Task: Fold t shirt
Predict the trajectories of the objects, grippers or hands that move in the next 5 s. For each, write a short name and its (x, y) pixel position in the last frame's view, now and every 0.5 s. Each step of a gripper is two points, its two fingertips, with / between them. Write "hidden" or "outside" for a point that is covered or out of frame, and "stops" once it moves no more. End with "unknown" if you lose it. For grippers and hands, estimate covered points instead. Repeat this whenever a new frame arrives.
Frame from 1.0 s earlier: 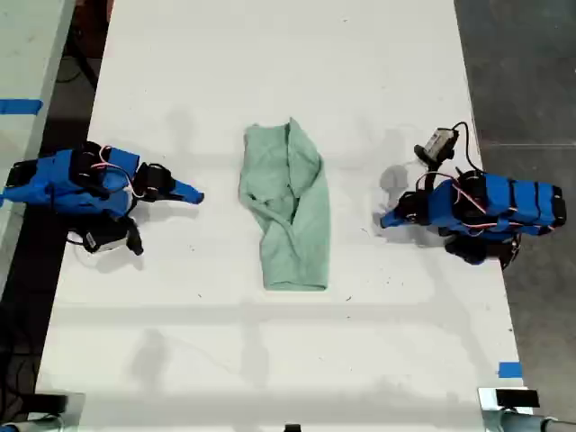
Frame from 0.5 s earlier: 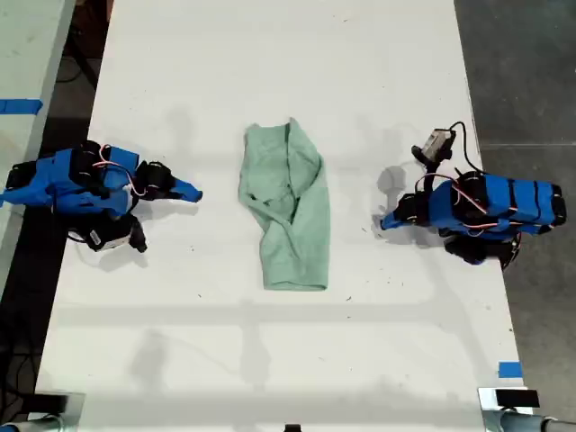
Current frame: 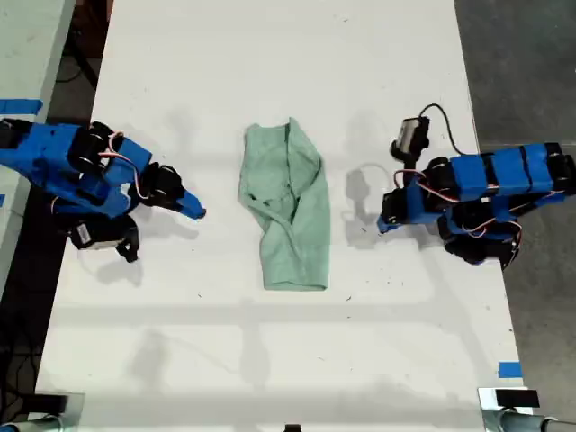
green t-shirt: (288, 206) (288, 206) (288, 206) (286, 206) (279, 214) (272, 209) (266, 193) stops
robot's left gripper: (203, 219)/(204, 219) (250, 277)/(265, 283) (265, 272)/(279, 277) (269, 272)/(269, 272) (266, 285)/(267, 285) (254, 290)/(255, 290) (247, 163)/(247, 163) (231, 163)/(250, 161) (191, 133)/(192, 132) (200, 213)/(200, 213) (200, 212)/(200, 212)
robot's right gripper: (381, 226)/(382, 226) (336, 256)/(355, 253) (330, 264)/(348, 261) (331, 276)/(349, 271) (320, 280)/(324, 279) (294, 277)/(296, 276) (286, 167)/(288, 167) (308, 172)/(327, 172) (344, 152)/(357, 154) (385, 227)/(386, 227) (385, 230)/(386, 230)

